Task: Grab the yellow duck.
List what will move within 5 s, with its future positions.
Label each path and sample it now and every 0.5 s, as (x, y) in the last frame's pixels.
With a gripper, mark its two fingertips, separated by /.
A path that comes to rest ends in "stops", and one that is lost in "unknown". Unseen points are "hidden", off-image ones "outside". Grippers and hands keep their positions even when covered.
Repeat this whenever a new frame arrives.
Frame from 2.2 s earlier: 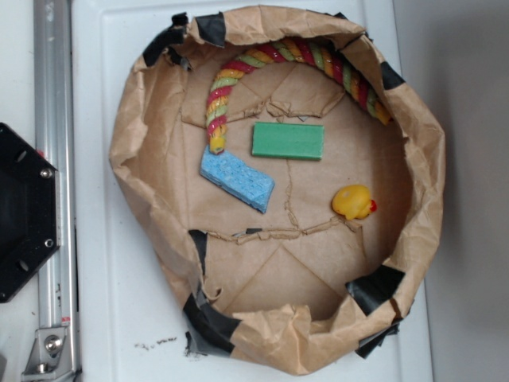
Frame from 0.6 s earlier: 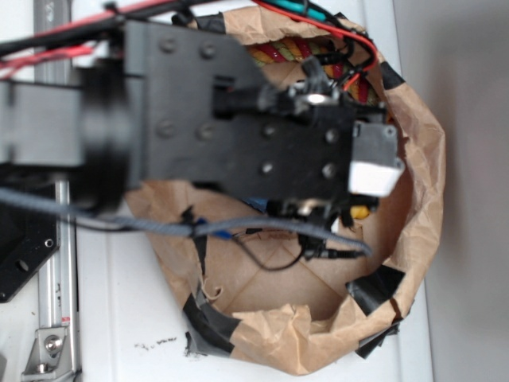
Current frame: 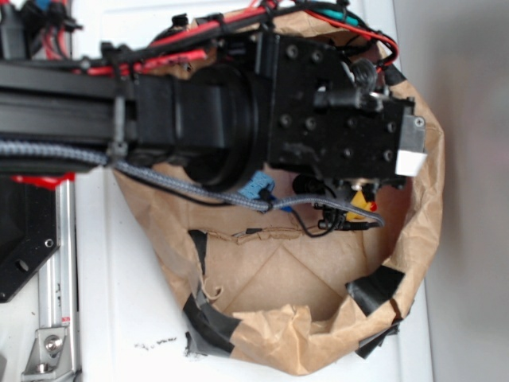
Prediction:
black robot gripper: (332, 202)/(336, 107) (326, 203)/(329, 105) (318, 203)/(321, 101) (324, 202)/(326, 101) (337, 204)/(339, 103) (350, 206)/(352, 106) (353, 216)/(363, 118) (334, 246)/(359, 150) (302, 270)/(322, 172) (291, 245)/(306, 143) (279, 219)/(291, 114)

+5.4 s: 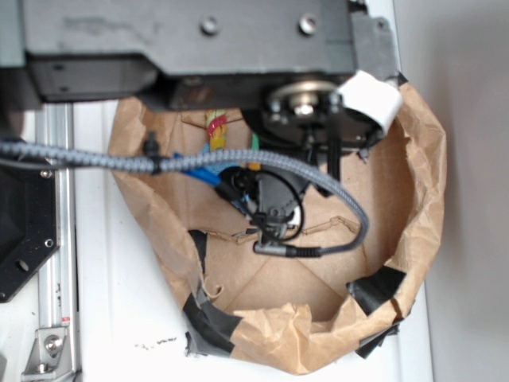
black robot gripper: (270, 199)/(278, 92) (272, 200)/(281, 92) (310, 223)/(312, 115) (284, 231)/(267, 129) (269, 232)/(243, 135) (284, 231)/(257, 133) (288, 213)/(256, 119) (284, 205)/(247, 115) (290, 202)/(249, 117) (293, 197)/(254, 126) (285, 190)/(252, 139)

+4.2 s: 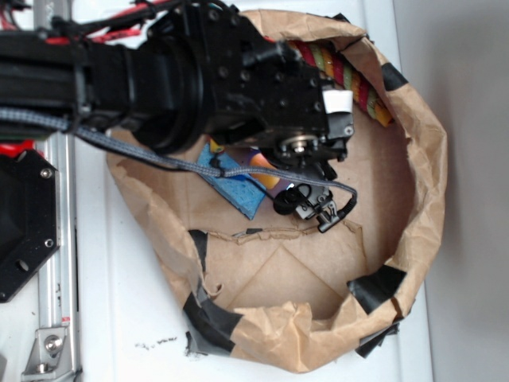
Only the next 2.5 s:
yellow rubber duck: (267, 169) (264, 169) (260, 169) (265, 191) hidden hidden
blue sponge: (231, 181) (229, 181) (228, 182) (224, 189) hidden (224, 189)
black robot gripper: (298, 201)/(254, 118) (290, 194)/(253, 131) (282, 187)/(251, 144) (293, 212)/(274, 176) (350, 235)/(346, 197) (320, 235)/(318, 195)

